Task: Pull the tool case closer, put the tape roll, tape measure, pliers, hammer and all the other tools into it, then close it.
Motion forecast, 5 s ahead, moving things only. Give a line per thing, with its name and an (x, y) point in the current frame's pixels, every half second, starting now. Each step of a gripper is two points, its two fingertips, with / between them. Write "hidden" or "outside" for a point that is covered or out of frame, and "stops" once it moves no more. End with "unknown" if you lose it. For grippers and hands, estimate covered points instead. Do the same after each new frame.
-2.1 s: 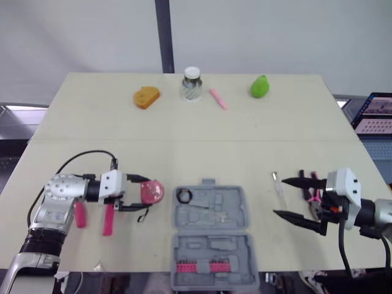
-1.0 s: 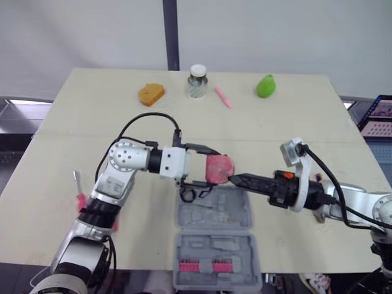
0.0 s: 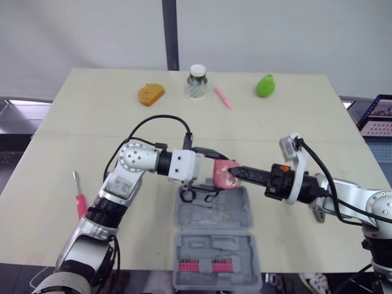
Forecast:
pink tape measure: (227, 174) (227, 175) (244, 183) (270, 199) (275, 216) (277, 224) (272, 227) (272, 228) (275, 228) stops
left gripper: (230, 160)/(225, 189) (226, 157)/(222, 190) (203, 159)/(202, 196) (177, 174)/(178, 212) (177, 185)/(178, 225) (176, 194)/(178, 234) (177, 194)/(179, 235) (178, 194)/(179, 235) (176, 197)/(177, 237) (165, 200)/(168, 240) (159, 203)/(164, 242)
right gripper: (228, 170)/(232, 175) (228, 171)/(233, 175) (246, 178)/(249, 182) (271, 193)/(273, 197) (275, 210)/(277, 213) (277, 219)/(279, 222) (272, 222)/(274, 224) (272, 222)/(274, 225) (289, 221)/(288, 227) (311, 218)/(301, 233) (304, 214)/(295, 241)

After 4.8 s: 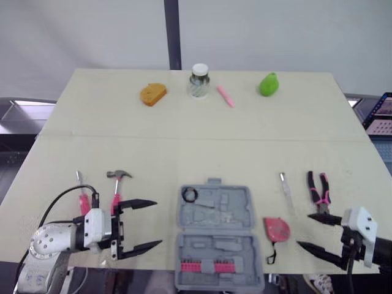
pink tape measure: (275, 228) (275, 228) (275, 228) (274, 227) (274, 226) (273, 225) (273, 212) (259, 194) (243, 194) (239, 194) (235, 194)
left gripper: (157, 203)/(163, 241) (160, 204)/(165, 243) (163, 208)/(166, 248) (164, 209)/(167, 249) (165, 210)/(167, 250) (165, 211)/(168, 251) (165, 207)/(168, 246) (164, 202)/(168, 238) (163, 201)/(168, 237) (161, 200)/(167, 235) (158, 198)/(165, 233)
right gripper: (307, 216)/(296, 241) (299, 212)/(293, 240) (285, 211)/(286, 240) (280, 212)/(282, 239) (276, 212)/(277, 238) (271, 213)/(273, 238) (271, 200)/(272, 224) (259, 183)/(259, 206) (243, 183)/(242, 205) (239, 184)/(239, 205) (235, 185)/(235, 205)

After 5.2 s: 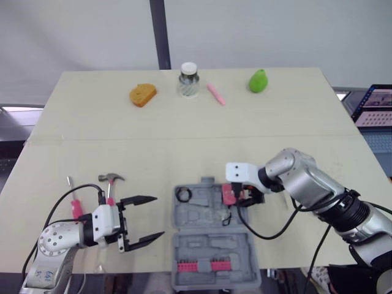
left gripper: (157, 198)/(165, 232) (157, 198)/(165, 232) (160, 198)/(168, 233) (161, 197)/(168, 230) (160, 198)/(166, 231) (157, 198)/(164, 233) (157, 198)/(164, 232) (156, 198)/(163, 233) (156, 196)/(163, 230) (155, 194)/(163, 227) (148, 187)/(159, 218)
right gripper: (233, 185)/(233, 205) (233, 183)/(233, 209) (235, 178)/(236, 205) (234, 183)/(232, 198) (235, 187)/(233, 198) (234, 189)/(232, 199) (231, 188)/(228, 199) (232, 189)/(228, 200) (231, 190)/(228, 201) (231, 190)/(228, 201) (249, 185)/(246, 197)

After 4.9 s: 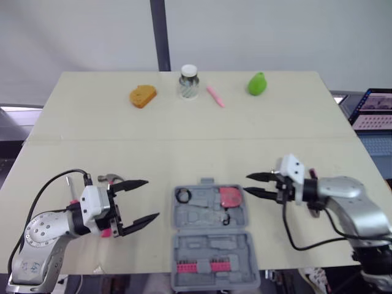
black and pink pliers: (315, 194) (315, 194) (315, 194) (315, 194) (315, 194) (315, 194) (315, 194) (314, 193) (307, 178) (278, 173) (233, 196)
left gripper: (149, 182)/(160, 213) (143, 209)/(155, 240) (147, 215)/(159, 247) (173, 201)/(179, 239) (178, 196)/(183, 232) (178, 196)/(185, 232) (178, 197)/(186, 233) (178, 197)/(186, 232) (176, 190)/(184, 224) (167, 188)/(175, 221) (151, 196)/(159, 230)
right gripper: (246, 176)/(243, 189) (264, 218)/(260, 230) (278, 228)/(271, 241) (304, 216)/(285, 228) (322, 213)/(304, 215) (320, 205)/(303, 205) (320, 203)/(304, 202) (322, 204)/(311, 203) (318, 190)/(311, 192) (295, 181)/(289, 187) (254, 194)/(251, 203)

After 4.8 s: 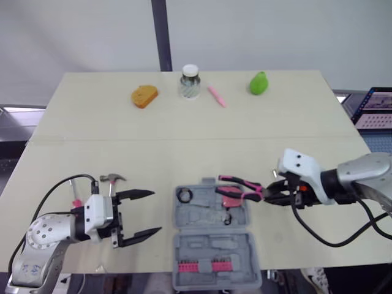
black and pink pliers: (245, 189) (214, 205) (202, 213) (199, 214) stops
left gripper: (155, 193)/(162, 227) (146, 201)/(155, 235) (143, 203)/(154, 236) (145, 206)/(156, 238) (145, 208)/(155, 241) (145, 206)/(156, 239) stops
right gripper: (266, 189)/(263, 199) (235, 202)/(232, 210) (222, 209)/(219, 217) (218, 209)/(216, 217) (217, 211)/(215, 218) (214, 208)/(214, 222) (201, 202)/(202, 209) (201, 206)/(203, 209) (202, 207)/(203, 211) stops

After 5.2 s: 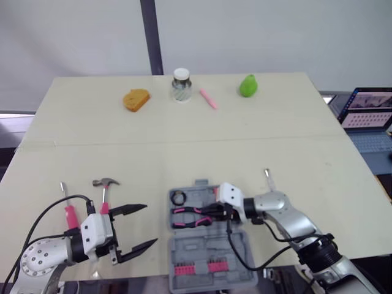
left gripper: (148, 206)/(158, 238) (150, 205)/(160, 238) (154, 204)/(165, 237) (159, 203)/(169, 235) (155, 202)/(167, 232) (144, 212)/(157, 241) (139, 222)/(154, 252) (149, 218)/(161, 237) (157, 227)/(159, 232) (165, 233)/(166, 235) (175, 232)/(175, 234)
right gripper: (200, 209)/(200, 213) (200, 209)/(200, 213) (207, 204)/(207, 207) (213, 198)/(214, 201) (246, 204)/(247, 207) (279, 214)/(274, 227) (292, 220)/(282, 244) (287, 220)/(280, 238) (268, 226)/(267, 230) (261, 229)/(261, 231) (256, 229)/(256, 231)

